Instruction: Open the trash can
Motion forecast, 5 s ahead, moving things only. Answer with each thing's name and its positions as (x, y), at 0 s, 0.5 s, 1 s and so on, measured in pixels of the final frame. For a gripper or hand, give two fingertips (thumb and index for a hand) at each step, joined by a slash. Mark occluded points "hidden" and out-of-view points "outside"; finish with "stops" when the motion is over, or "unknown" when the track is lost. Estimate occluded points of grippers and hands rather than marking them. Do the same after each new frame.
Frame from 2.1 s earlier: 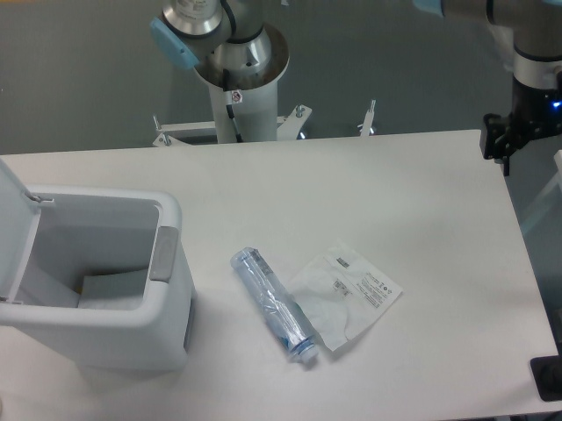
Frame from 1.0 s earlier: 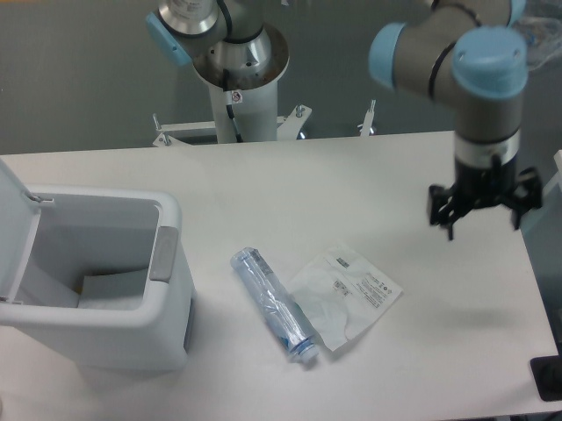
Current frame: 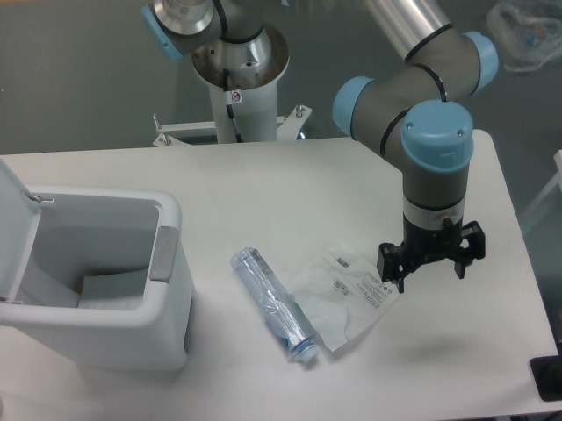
gripper: (457, 278)/(403, 293) (468, 276)/(412, 292) (479, 276)/(420, 290) (481, 276)/(422, 289) (481, 278)/(422, 290) (482, 278)/(421, 290) (483, 278)/(423, 290) (483, 278)/(423, 290) (486, 278)/(425, 290) (507, 266)/(446, 280) (534, 246)/(471, 259)

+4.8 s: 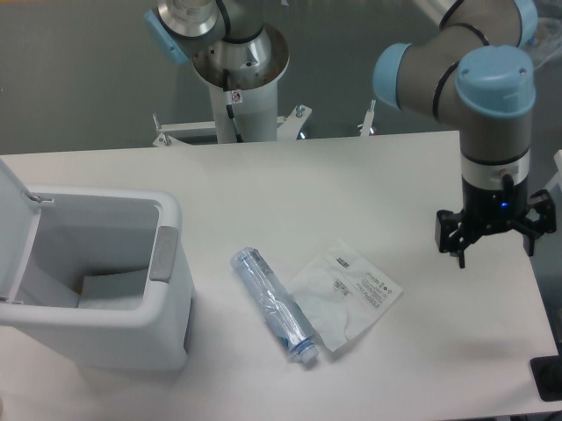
white trash can lid: (12, 226) (12, 226) (12, 226) (11, 215) (63, 240) (78, 248) stops
human hand: outside outside (9, 410)/(33, 388) outside (64, 272)/(95, 257) outside outside outside outside outside outside
gripper: (530, 253)/(467, 265) (543, 240)/(480, 250) (501, 247)/(439, 253) (488, 234)/(425, 240) (503, 225)/(438, 231) (502, 229)/(437, 235) (488, 238)/(423, 242) (449, 248)/(384, 258) (387, 257)/(320, 274) (280, 258)/(211, 268) (247, 254)/(179, 260)

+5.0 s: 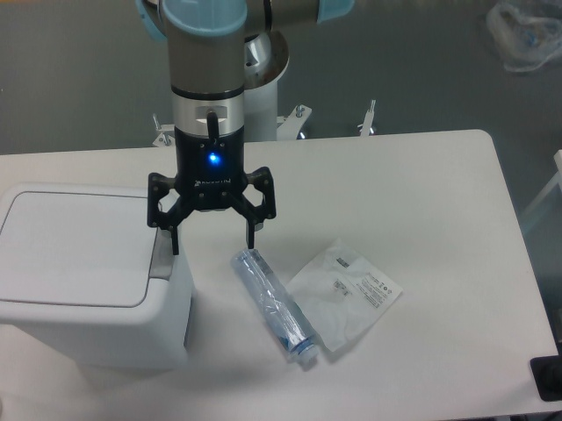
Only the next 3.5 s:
white trash can lid: (78, 248) (78, 248) (78, 248) (78, 248) (78, 248) (74, 244) (58, 236) (25, 228)
gripper: (247, 254)/(179, 260) (245, 256)/(178, 262) (245, 256)/(179, 262) (245, 257)/(179, 263) (247, 258)/(181, 265) (246, 257)/(180, 263) (247, 258)/(181, 265) (254, 239)/(183, 246)

